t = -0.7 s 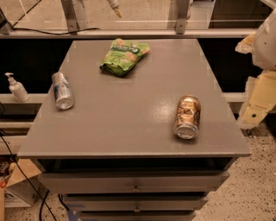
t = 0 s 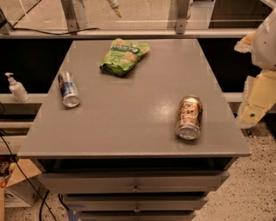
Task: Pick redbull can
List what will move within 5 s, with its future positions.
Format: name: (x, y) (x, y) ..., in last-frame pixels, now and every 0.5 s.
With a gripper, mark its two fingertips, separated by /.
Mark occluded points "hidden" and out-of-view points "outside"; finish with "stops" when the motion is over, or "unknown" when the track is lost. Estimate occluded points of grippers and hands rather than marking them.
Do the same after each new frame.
silver and blue Red Bull can: (69, 89) (64, 90) (63, 91) (63, 91) (66, 90) (67, 90) (63, 91) (67, 90) (66, 90) (64, 90) (64, 90)
robot gripper: (241, 125)/(236, 48) (207, 123)/(210, 47) (189, 122)/(198, 48) (181, 121)/(192, 49) (154, 123)/(167, 56) (129, 124)/(143, 61) (130, 125)/(145, 63) (107, 125)/(125, 67) (94, 123)/(111, 68) (87, 122)/(105, 68) (82, 120)/(101, 67)

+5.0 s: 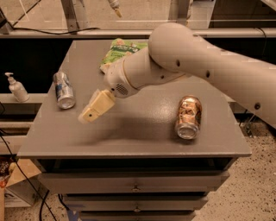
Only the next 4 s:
silver and blue Red Bull can: (64, 90) (67, 90) (67, 90) (65, 90) (61, 89) (56, 88) (52, 85) (61, 67) (76, 45)
robot gripper: (82, 120)/(101, 67) (70, 118)/(92, 68) (60, 115)/(84, 69) (50, 113)/(78, 70) (46, 107)/(69, 75) (47, 99)/(62, 79) (52, 92)/(63, 79) (64, 75)/(74, 61) (81, 54)/(90, 38)

